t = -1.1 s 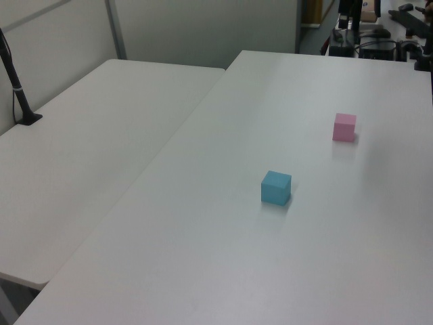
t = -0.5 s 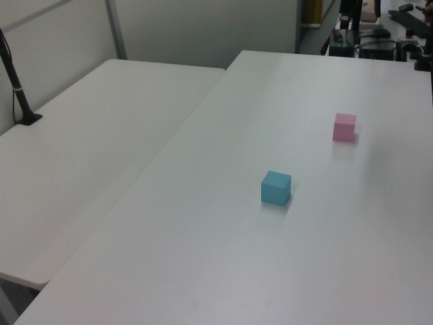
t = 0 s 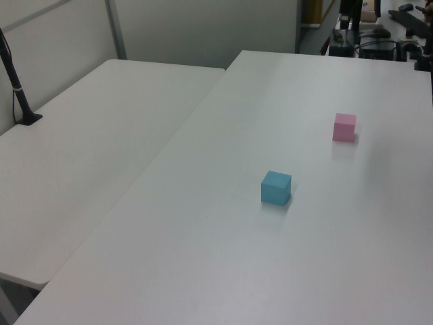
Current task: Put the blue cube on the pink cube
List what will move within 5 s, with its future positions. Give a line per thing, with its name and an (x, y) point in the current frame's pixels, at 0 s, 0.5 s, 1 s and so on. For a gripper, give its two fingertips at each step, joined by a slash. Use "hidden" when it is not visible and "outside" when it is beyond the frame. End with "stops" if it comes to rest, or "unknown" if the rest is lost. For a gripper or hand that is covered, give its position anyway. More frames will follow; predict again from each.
blue cube: (276, 188) (276, 188) (276, 188) (276, 188) (276, 188) (276, 188) (280, 174) (296, 131) (334, 101) (344, 104) (347, 108)
gripper: (352, 18)/(345, 29) (351, 19)/(344, 29) (345, 47)/(344, 59) (322, 109)/(319, 121) (295, 162)/(285, 180) (284, 171)/(272, 190) (279, 179)/(272, 190) (298, 120)/(292, 130) (334, 94)/(331, 102) (348, 104)/(346, 112) (349, 102)/(346, 111)

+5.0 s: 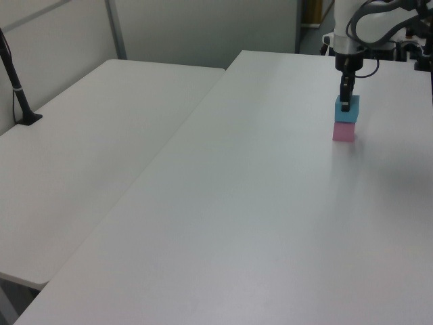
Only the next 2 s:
gripper: (348, 103)/(346, 111) (351, 94)/(347, 108) (359, 55)/(350, 68) (355, 23)/(343, 32) (344, 11)/(336, 21)

